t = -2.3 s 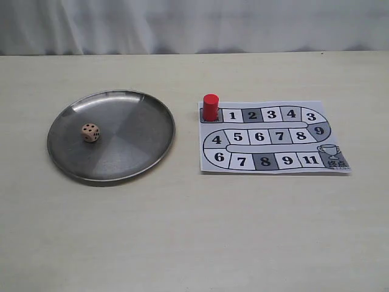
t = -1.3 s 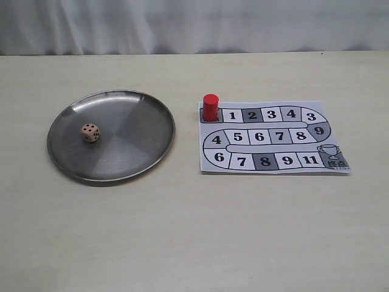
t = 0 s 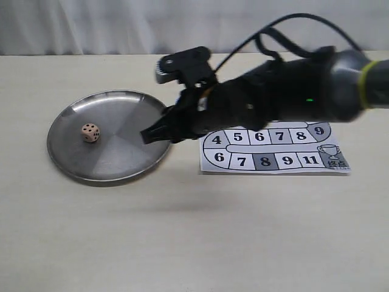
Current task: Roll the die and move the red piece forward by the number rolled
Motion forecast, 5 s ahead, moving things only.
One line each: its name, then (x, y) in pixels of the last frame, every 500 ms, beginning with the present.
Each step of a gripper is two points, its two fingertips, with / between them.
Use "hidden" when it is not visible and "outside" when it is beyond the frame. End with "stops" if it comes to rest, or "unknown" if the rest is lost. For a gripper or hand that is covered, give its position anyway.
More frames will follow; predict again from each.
wooden die: (91, 133) (91, 133) hidden (139, 23) (194, 64) (238, 99) (249, 112) (199, 125) (182, 121) stops
robot's right gripper: (167, 129)/(185, 121) (86, 138)/(119, 118) (76, 143)/(102, 124) (89, 96)/(106, 83) (191, 41)/(210, 34) (240, 109)/(258, 102) (238, 112)/(257, 105) (227, 111)/(261, 98) (241, 90)/(245, 89) (191, 137)/(193, 136) (183, 146)/(184, 145)

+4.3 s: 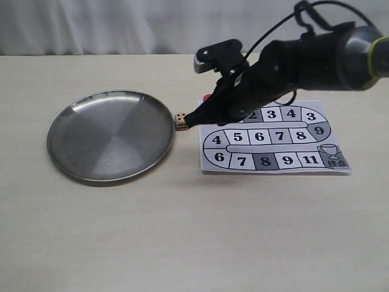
red cylindrical game piece: (210, 107) (210, 107) (210, 107) (210, 107) (210, 107) (211, 107) (229, 83) (235, 106) (235, 107) (251, 55) (256, 57)
robot's right gripper: (211, 115)/(213, 114) (183, 144)/(184, 143) (184, 145)/(185, 143) (204, 81)/(224, 74) (191, 96)/(223, 86) (204, 104)/(220, 99) (212, 58)/(229, 52) (227, 99)/(243, 94) (227, 103)/(243, 99) (242, 48)/(261, 45) (239, 104)/(255, 100)

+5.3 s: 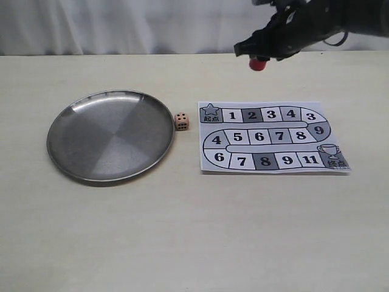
red cylindrical game piece: (258, 59) (274, 51) (289, 43) (298, 52) (291, 99) (292, 107) (294, 107) (296, 106) stops
robot's right gripper: (249, 56)/(268, 52) (267, 93)/(284, 90) (266, 103)/(283, 100) (292, 39)/(312, 36) (283, 108)/(299, 105) (283, 108)/(300, 105) (290, 108)/(308, 106) (281, 112)/(311, 109) outside outside outside

